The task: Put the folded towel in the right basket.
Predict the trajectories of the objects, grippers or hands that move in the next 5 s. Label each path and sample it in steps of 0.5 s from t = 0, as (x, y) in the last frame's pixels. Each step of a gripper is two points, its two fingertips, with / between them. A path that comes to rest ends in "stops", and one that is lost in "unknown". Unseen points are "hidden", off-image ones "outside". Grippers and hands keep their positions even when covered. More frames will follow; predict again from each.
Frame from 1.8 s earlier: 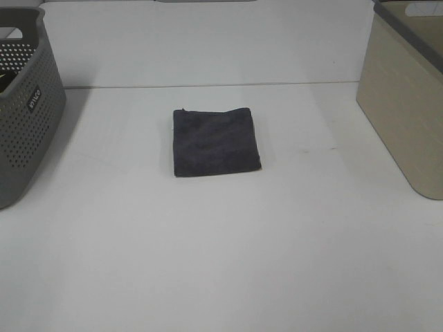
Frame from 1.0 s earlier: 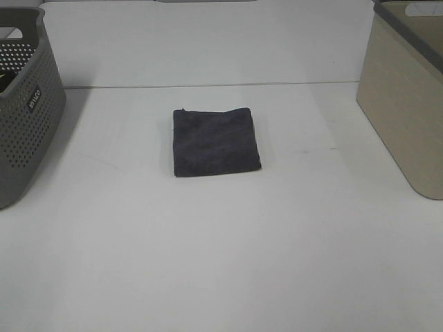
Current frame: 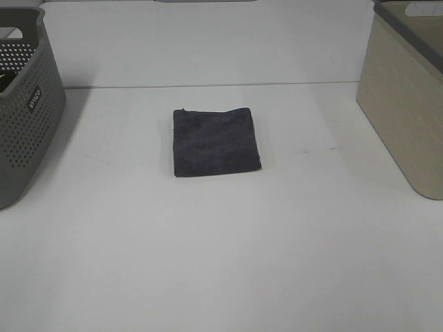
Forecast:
folded dark grey towel: (215, 142) (215, 142) (215, 142) (215, 142) (215, 142) (215, 142) (215, 142) (215, 142) (215, 142) (215, 142) (228, 128)
black robot gripper: outside outside outside outside outside outside (363, 32)/(414, 32) (312, 70)/(356, 70) (260, 115)/(295, 120) (241, 134)/(265, 139) (246, 120)/(262, 122)

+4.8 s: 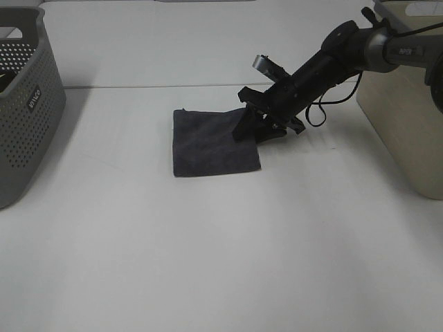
folded dark grey towel: (215, 142) (247, 106) (279, 69) (388, 4) (440, 36) hidden hidden hidden hidden hidden hidden
black robot gripper: (236, 139)/(253, 142) (262, 90)/(276, 92) (288, 41)/(299, 43) outside outside outside outside outside outside outside outside

